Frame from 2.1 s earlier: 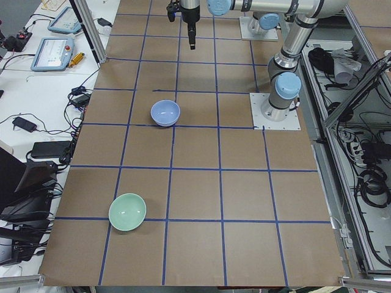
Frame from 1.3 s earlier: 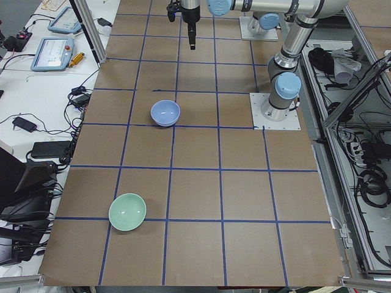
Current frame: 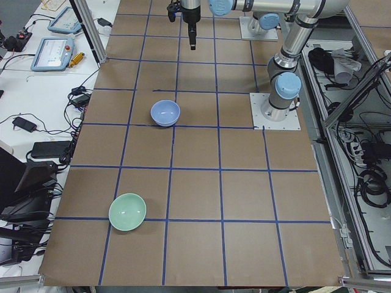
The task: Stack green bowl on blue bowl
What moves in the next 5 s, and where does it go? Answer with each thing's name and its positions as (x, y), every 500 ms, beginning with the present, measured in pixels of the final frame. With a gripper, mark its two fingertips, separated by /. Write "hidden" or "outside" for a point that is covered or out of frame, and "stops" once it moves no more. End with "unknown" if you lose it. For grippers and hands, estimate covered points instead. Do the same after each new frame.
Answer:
robot's left gripper: (193, 50)/(193, 38) (193, 51)/(193, 39) (193, 52)/(193, 40) (189, 54)/(191, 42) (180, 69)/(185, 56) (171, 90)/(180, 76) (161, 112)/(175, 99) (154, 136)/(171, 125) (145, 163)/(164, 155) (139, 186)/(160, 178) (132, 199)/(153, 192)

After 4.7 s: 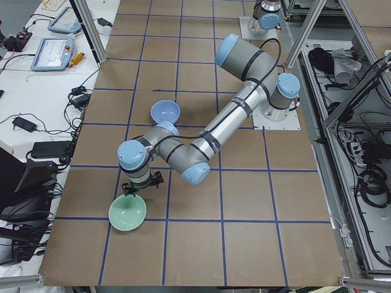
green bowl: (128, 212) (128, 212) (128, 212) (128, 212) (127, 212) (126, 213) (126, 215) (126, 205) (127, 188) (128, 170) (133, 139)
robot's left gripper: (136, 194)/(157, 186) (130, 203)/(151, 197) (131, 209)/(152, 203) (134, 213)/(154, 207) (134, 215)/(152, 210) (141, 214)/(146, 213) (142, 213)/(145, 212) (143, 211)/(146, 210) (144, 195)/(146, 194) (145, 164)/(146, 163) (146, 133)/(148, 132)

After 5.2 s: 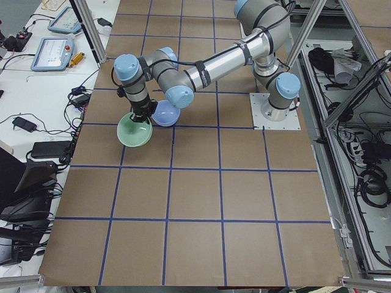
green bowl: (134, 130) (146, 115) (155, 106) (160, 108) (164, 110) stops
robot's left gripper: (149, 124)/(150, 123) (157, 103)/(157, 102) (165, 100)/(165, 99) (170, 102)/(171, 101) (172, 102)/(174, 99) (168, 96)/(176, 86) (173, 80)/(177, 68) (180, 57)/(182, 45) (188, 46)/(190, 34) stops

